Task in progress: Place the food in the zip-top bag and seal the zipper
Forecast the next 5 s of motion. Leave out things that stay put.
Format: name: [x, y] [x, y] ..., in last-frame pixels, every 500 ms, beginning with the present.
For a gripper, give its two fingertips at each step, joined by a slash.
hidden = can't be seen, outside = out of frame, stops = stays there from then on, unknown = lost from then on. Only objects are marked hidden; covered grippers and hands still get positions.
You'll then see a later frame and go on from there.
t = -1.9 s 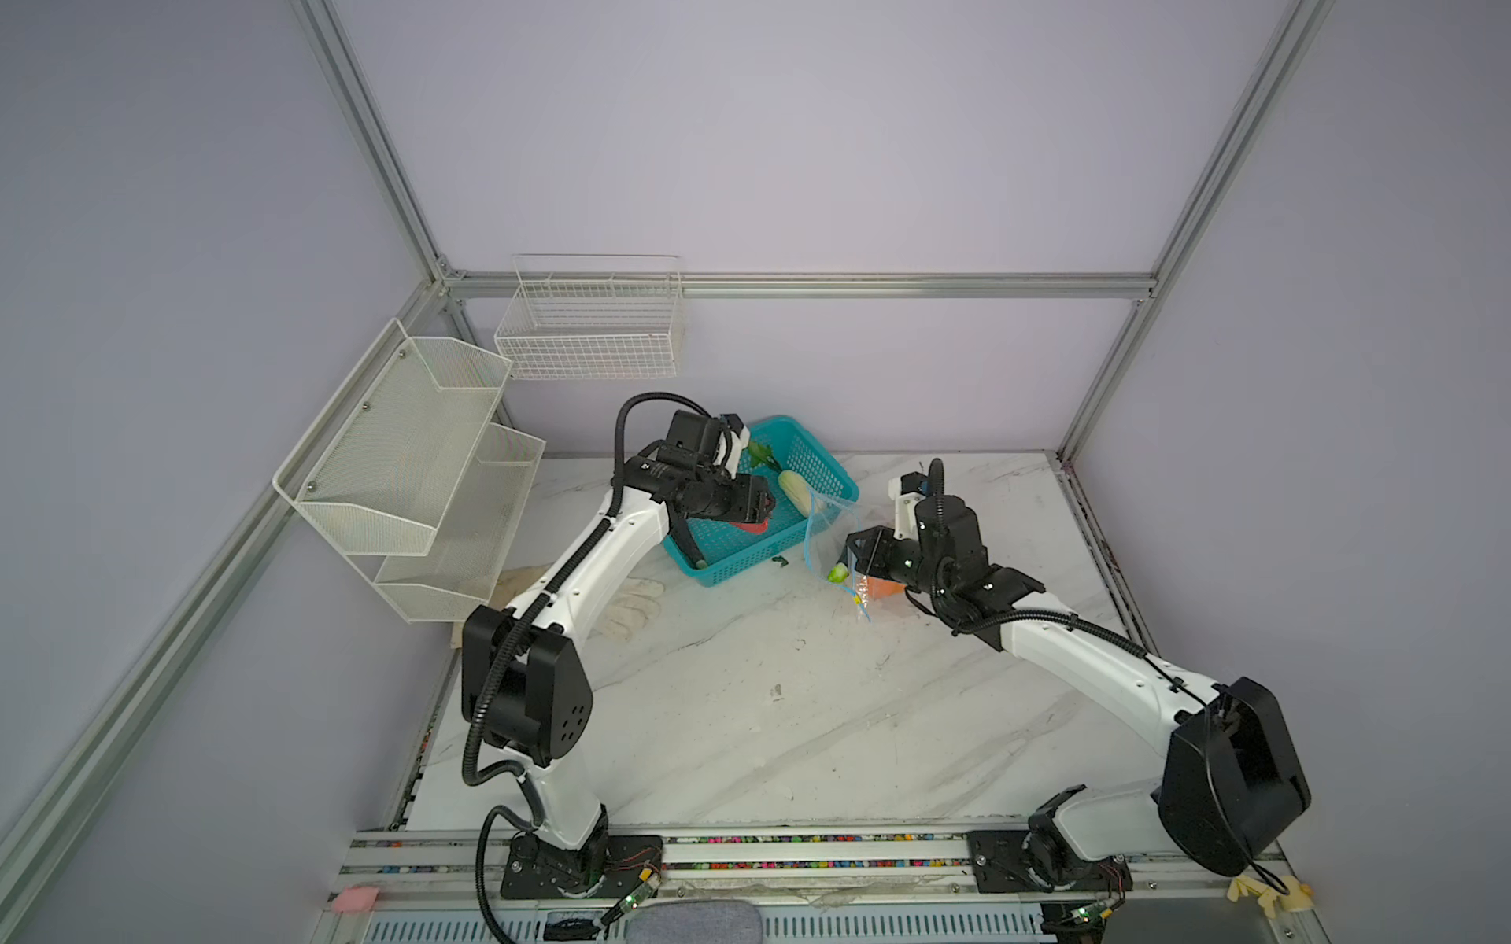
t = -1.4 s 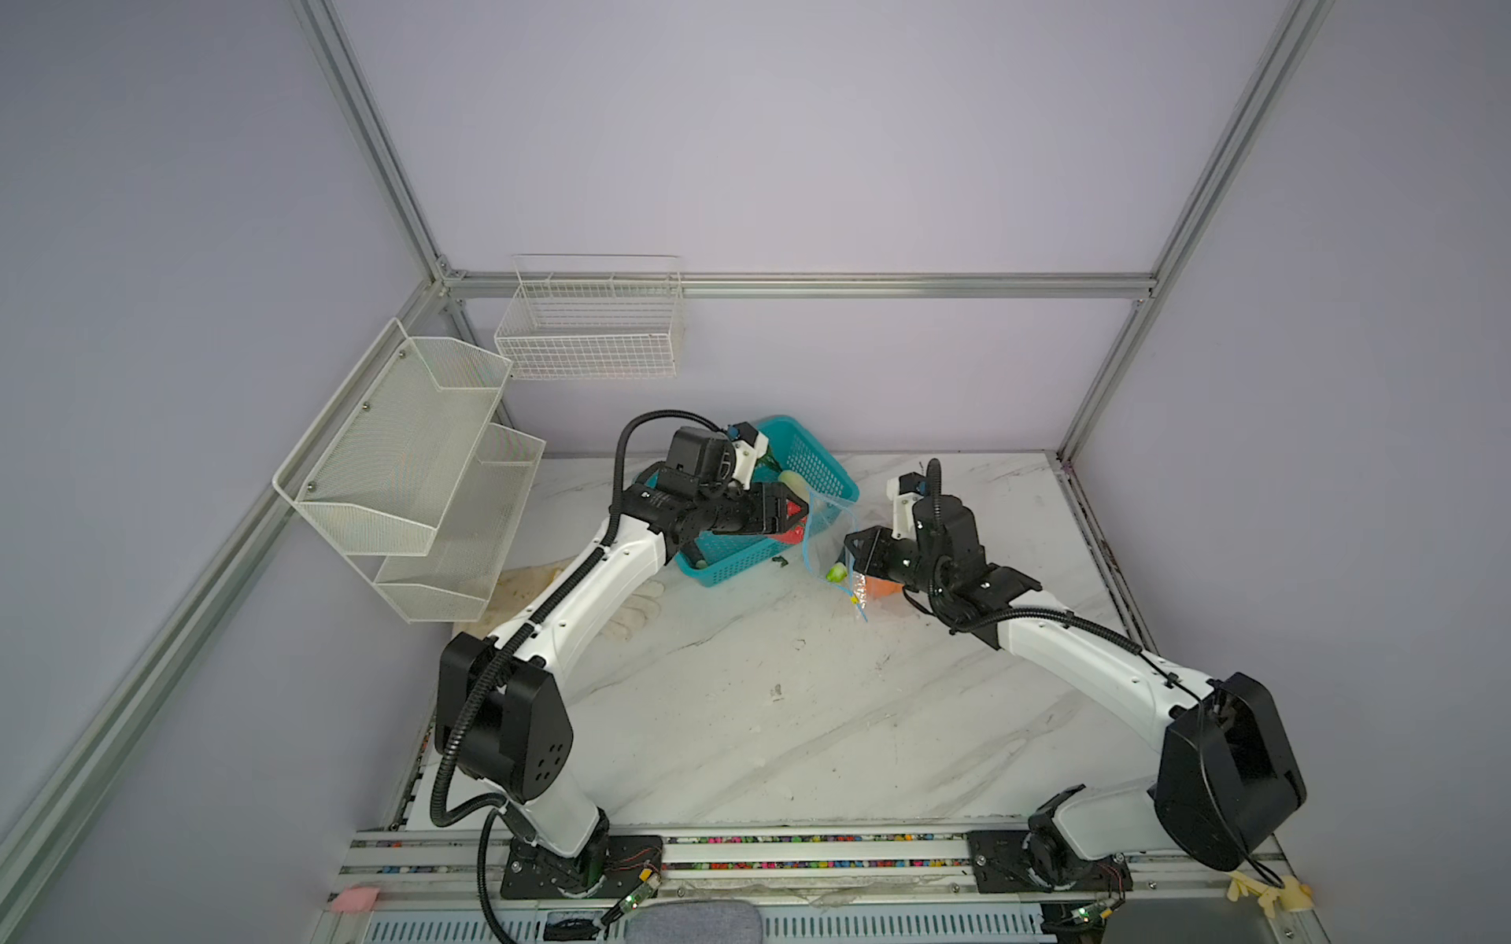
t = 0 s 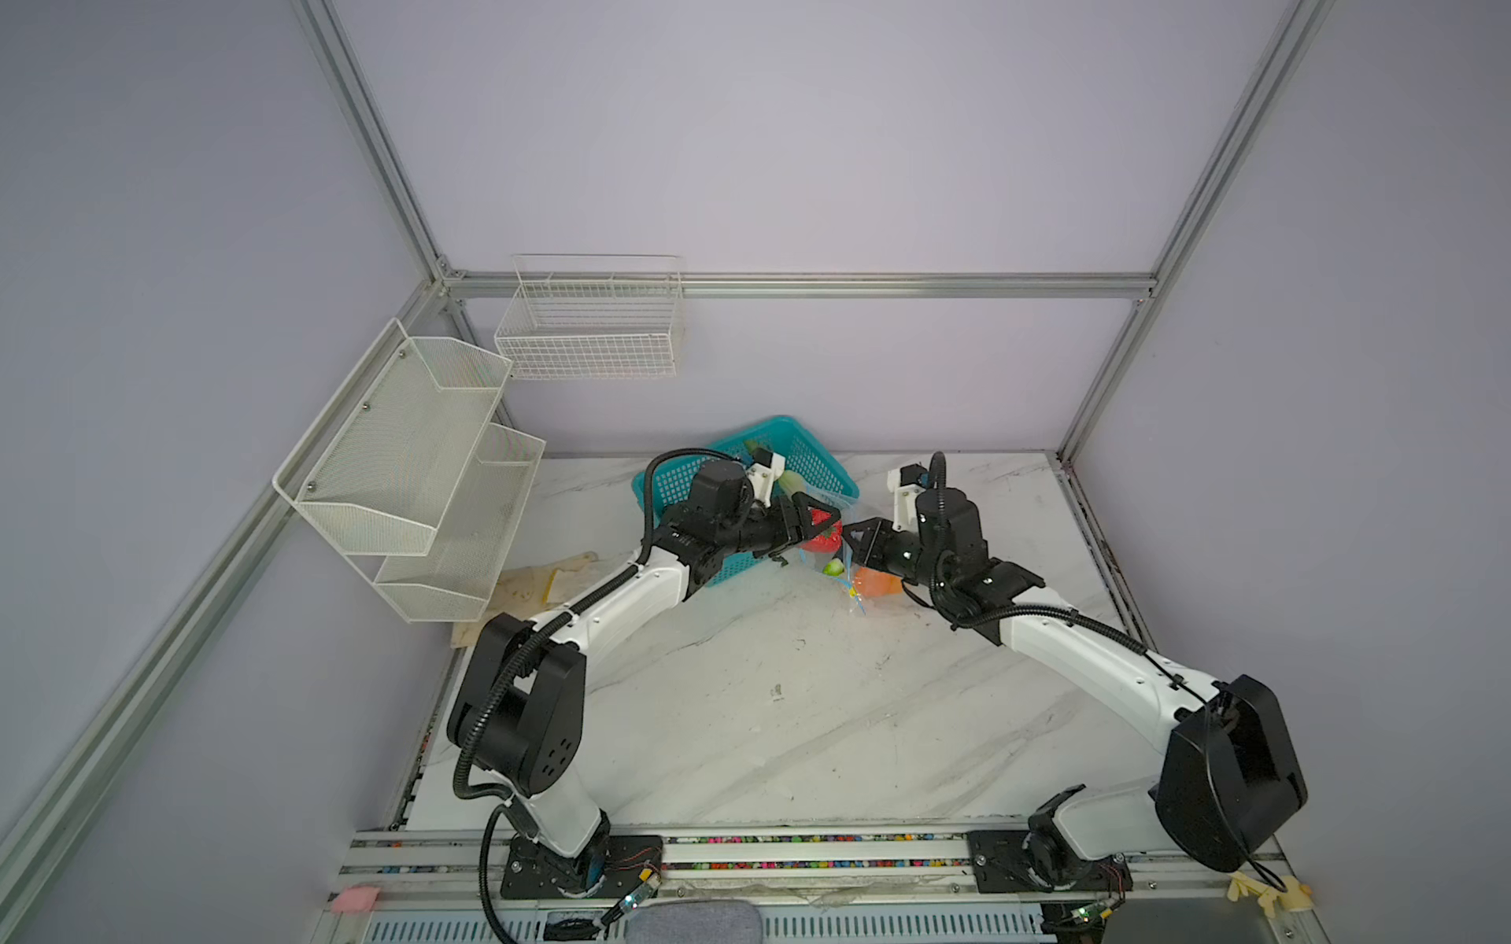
red toy pepper: [819, 533] [817, 543] [815, 559] [815, 567] [818, 563] [819, 561] [819, 559] hidden hidden hidden hidden
robot's left gripper: [813, 528]/[837, 516] [811, 538]/[836, 525] [810, 562]/[837, 550] [806, 566]/[839, 554] [803, 568]/[840, 555] [807, 557]/[841, 544] [804, 549]/[844, 534] [797, 550]/[839, 536] [792, 544]/[835, 533] [753, 490]/[800, 485] [749, 498]/[791, 491]

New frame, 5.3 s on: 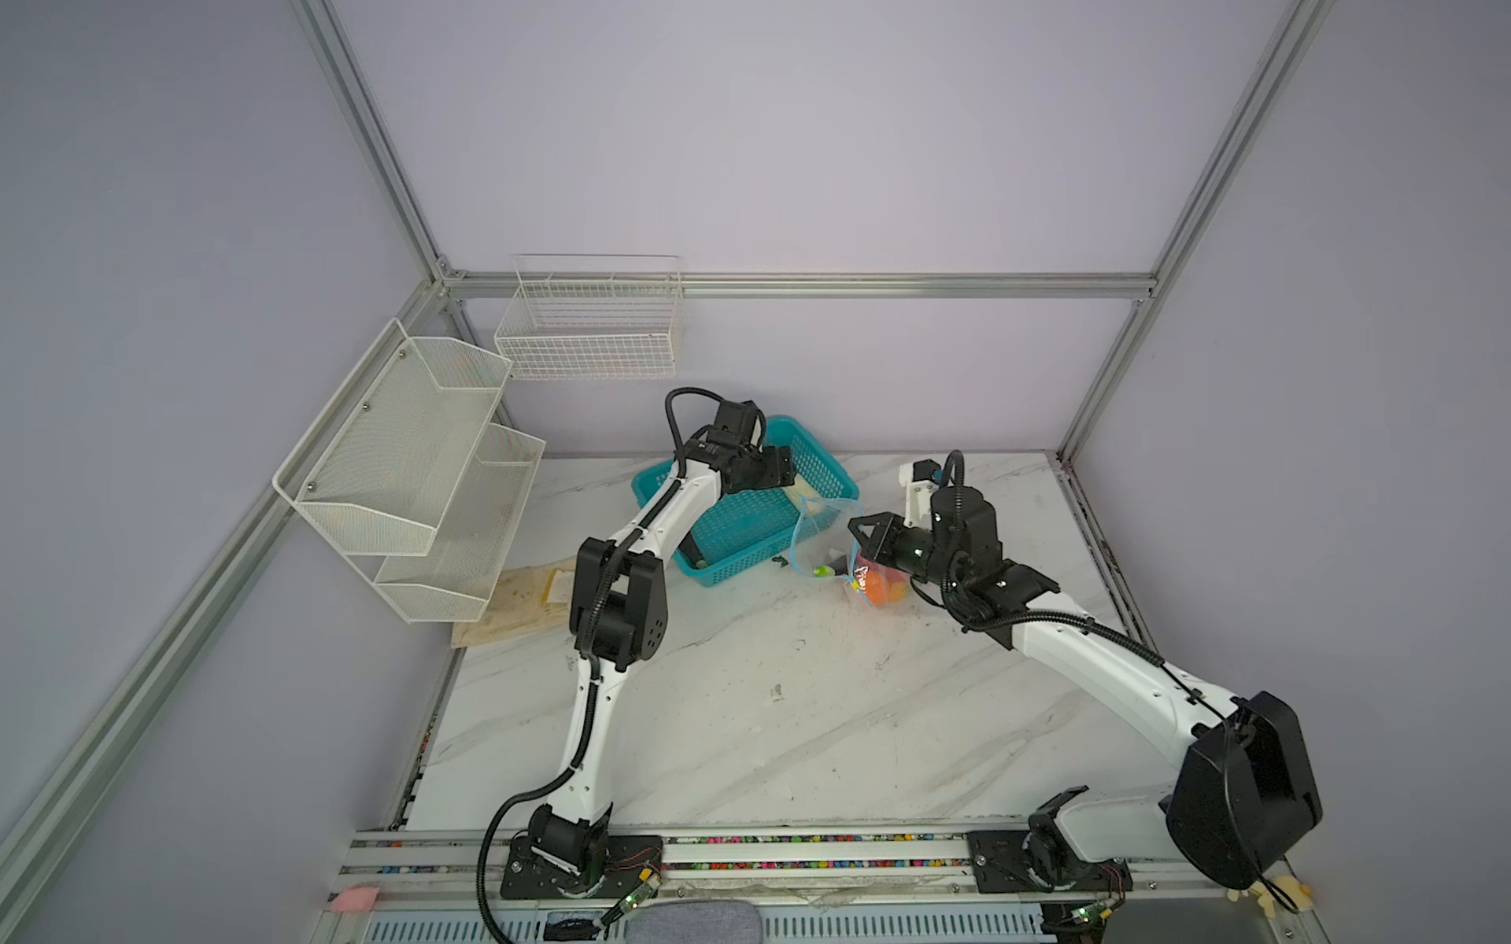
white radish with green leaves: [789, 481] [788, 482] [787, 483] [785, 484] [781, 486] [777, 489] [777, 489] [775, 489] [766, 491] stops
robot's left gripper: [756, 476]/[796, 469] [766, 484]/[806, 481] [766, 491]/[806, 490] [775, 489]/[816, 486] [774, 487]/[807, 485] [762, 490]/[792, 491] [754, 499]/[792, 500] [757, 494]/[800, 489] [751, 494]/[785, 488] [739, 485]/[779, 476] [751, 483]/[775, 478]

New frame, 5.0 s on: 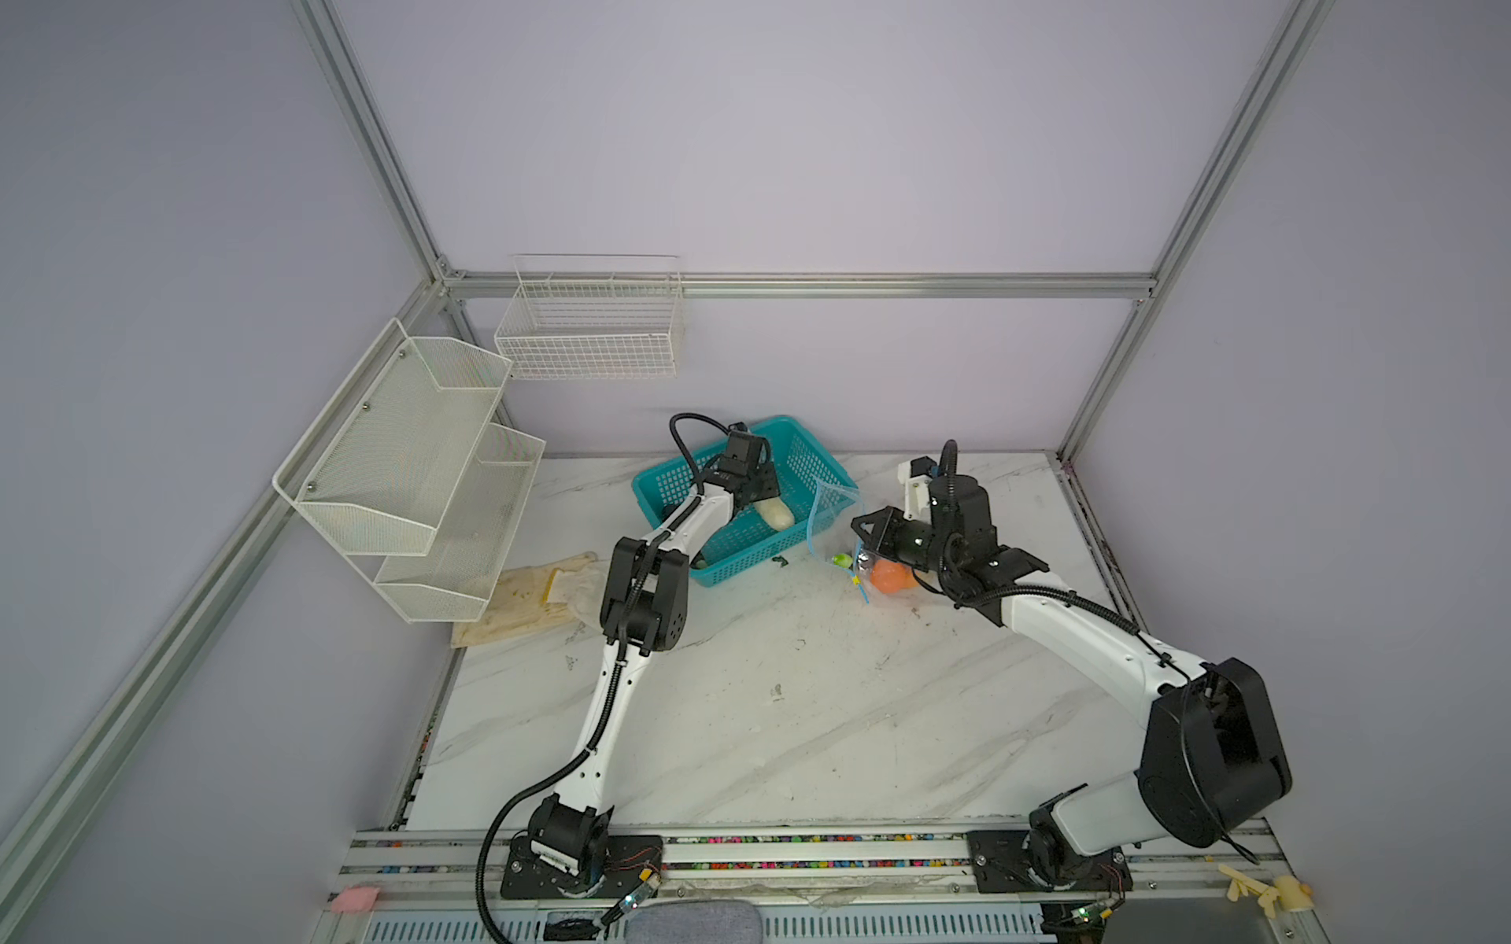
white radish with green leaves: [760, 493] [760, 496] [760, 496] [759, 496] [756, 498] [755, 496] [754, 477] [757, 456] [765, 437] [807, 440] [816, 443]
robot's left gripper: [751, 483]/[775, 478] [750, 477]/[772, 472] [743, 467]/[774, 461] [744, 502]/[782, 497] [749, 497]/[774, 493] [751, 495]/[772, 492] [744, 465]/[765, 461] [753, 446]/[776, 442] [751, 417]/[776, 413] [791, 413]/[818, 413] [800, 423]/[825, 423]
robot's right gripper: [854, 523]/[854, 523] [854, 523]/[854, 523] [853, 521]/[854, 521] [852, 520]/[853, 520] [851, 521]/[851, 521] [851, 520]/[851, 520] [851, 520]/[851, 520] [853, 501]/[853, 501] [849, 499]/[849, 499] [845, 494]/[846, 494] [864, 487]/[864, 488]

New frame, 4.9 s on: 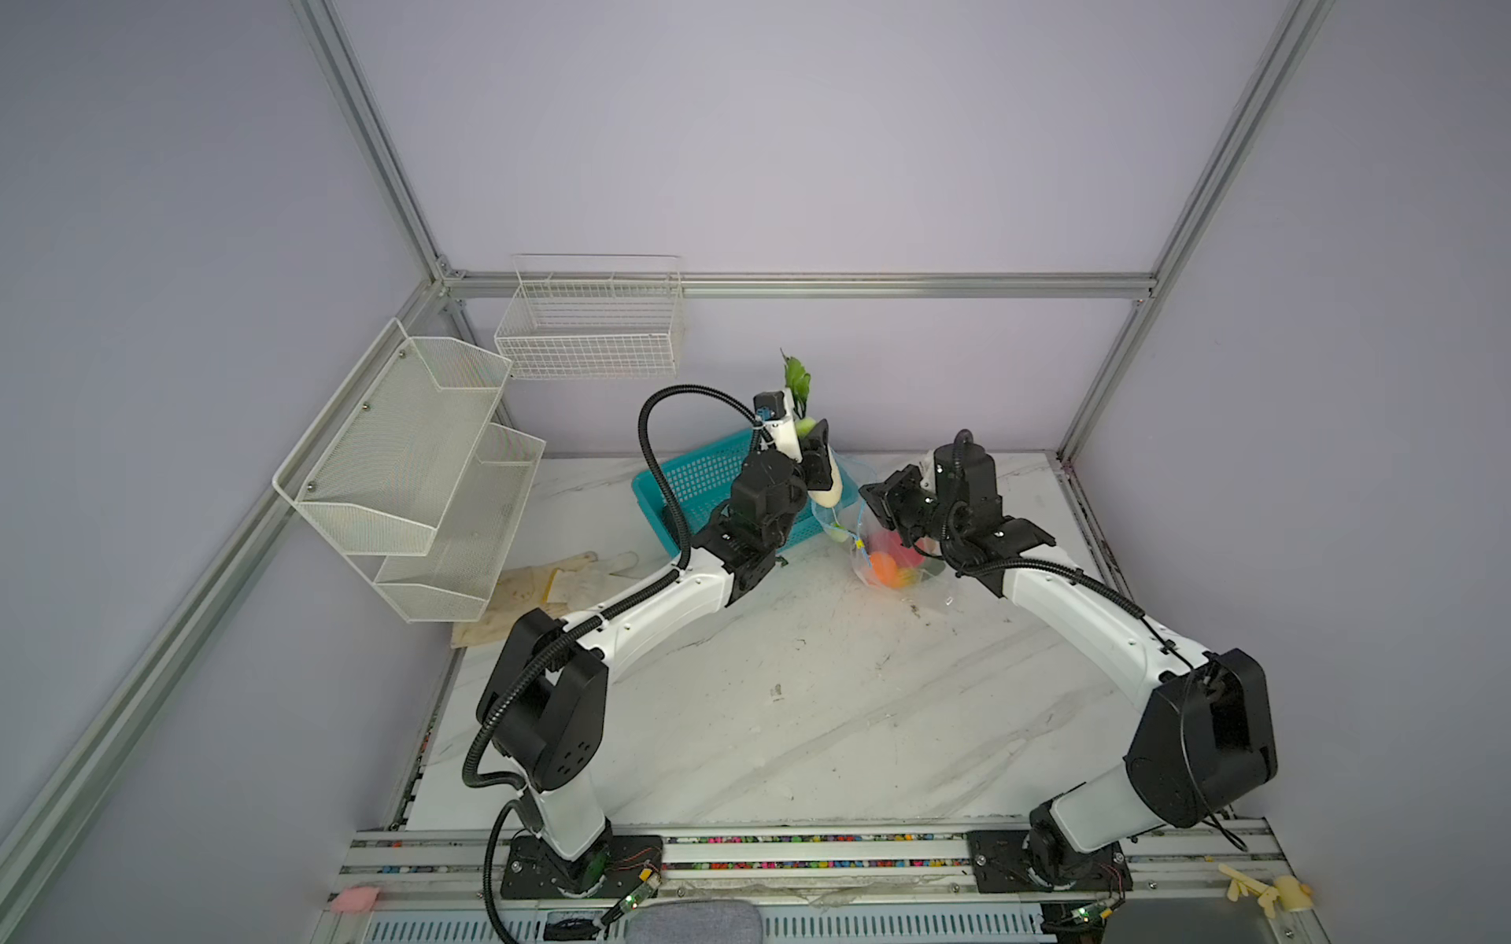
white radish with green leaves: [815, 444] [824, 444] [835, 458] [852, 481] [871, 505] [885, 525] [890, 534] stops
robot's left gripper: [799, 423]/[824, 422] [808, 422]/[833, 420] [822, 434]/[847, 433] [830, 449]/[859, 448] [840, 457]/[872, 457] [834, 455]/[872, 457] [775, 451]/[822, 451] [722, 481]/[767, 476] [708, 499]/[748, 492] [693, 500]/[730, 491] [671, 507]/[707, 497]

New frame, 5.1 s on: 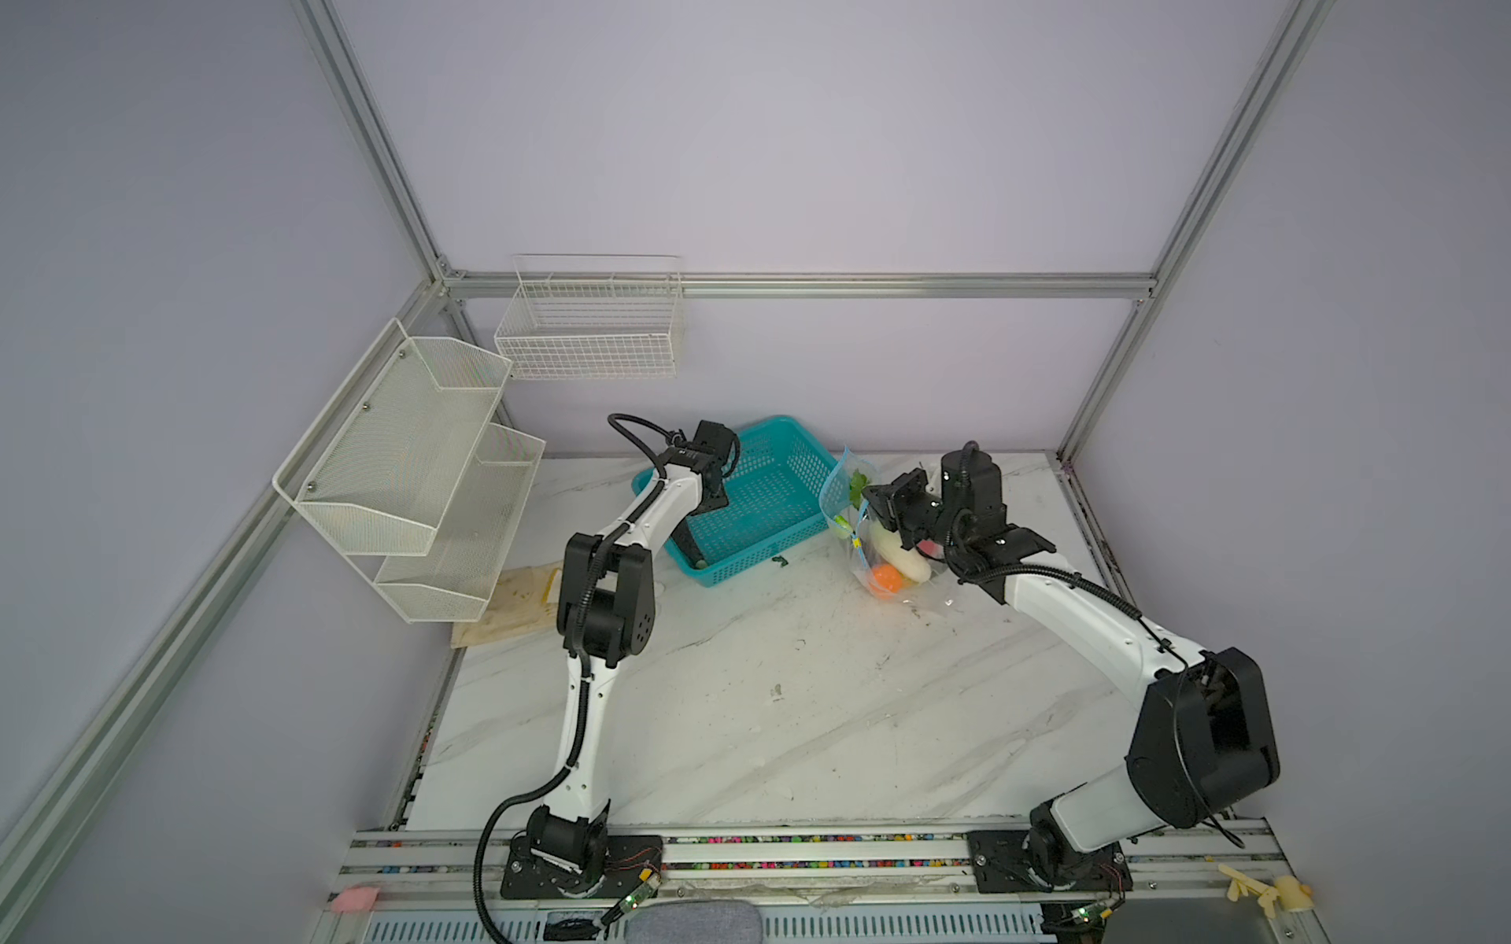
dark purple eggplant: [685, 536] [684, 537] [682, 538] [691, 535] [697, 531] [700, 524] [705, 513] [722, 494] [748, 479] [784, 466] [819, 453]
robot's left gripper: [670, 507]/[706, 497] [664, 519]/[701, 509] [668, 518]/[702, 509] [677, 517]/[700, 510] [683, 514]/[701, 509] [682, 496]/[699, 490] [684, 493]/[700, 486] [706, 457]/[723, 450] [739, 435]/[758, 427] [779, 426]/[798, 417] [797, 433]/[816, 425]

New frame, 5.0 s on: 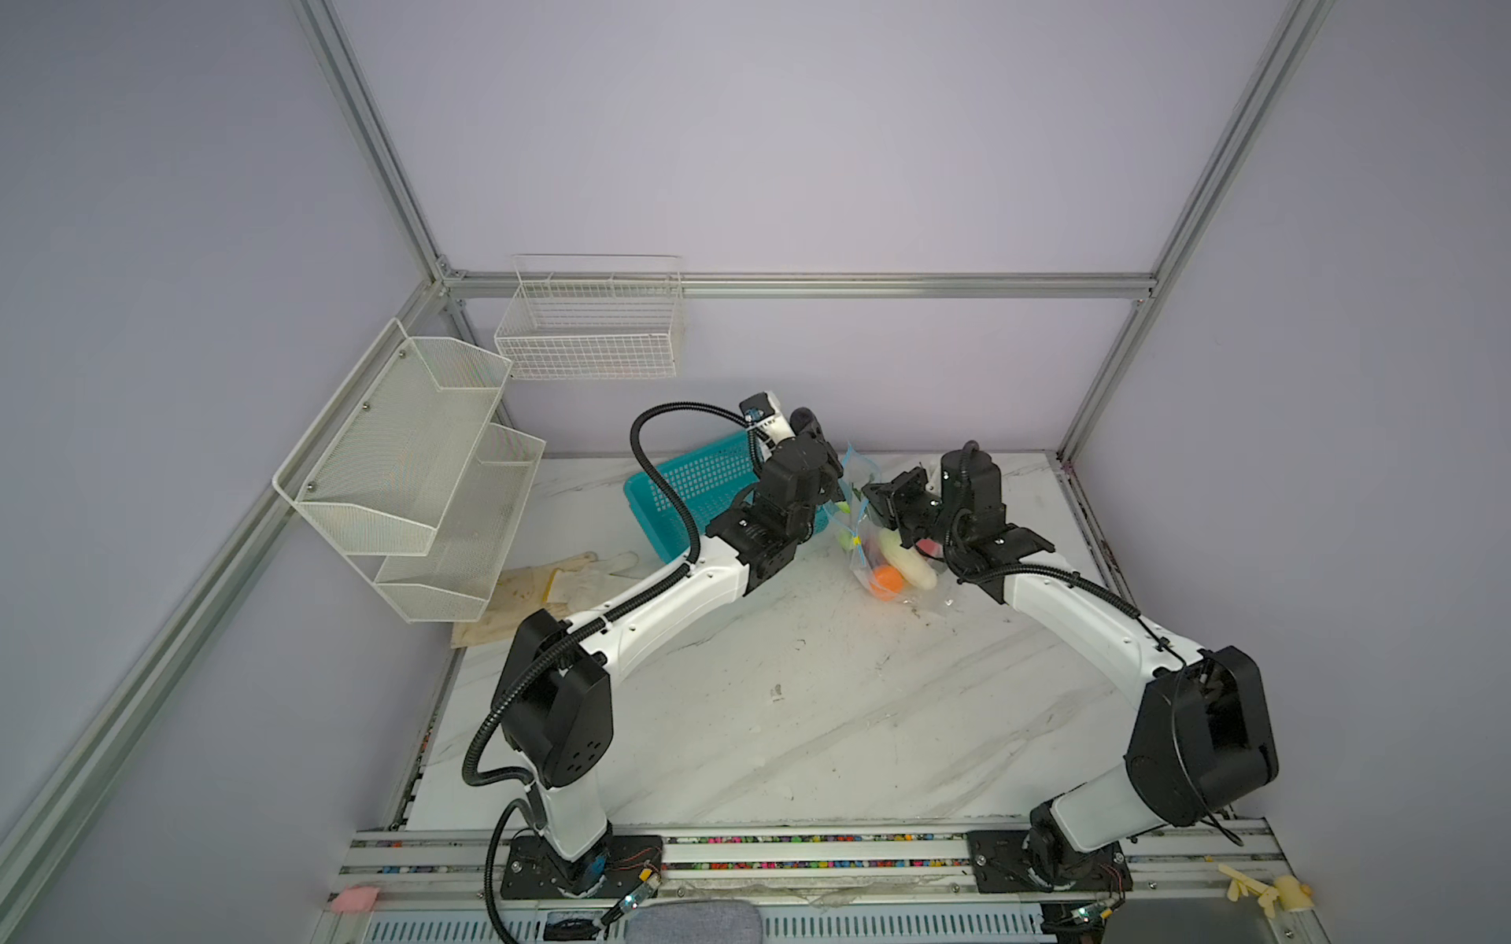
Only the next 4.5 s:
dark purple eggplant: [819, 453] [833, 464] [840, 476] [848, 484] [854, 489] [873, 521] [884, 541] [885, 543] stops
robot's left gripper: [797, 433]/[816, 425] [811, 437]/[830, 430] [814, 450]/[833, 443] [828, 464]/[848, 458] [829, 463]/[852, 458] [831, 468]/[860, 462] [831, 468]/[863, 463] [761, 473]/[812, 465] [702, 559]/[759, 546] [712, 597]/[765, 582]

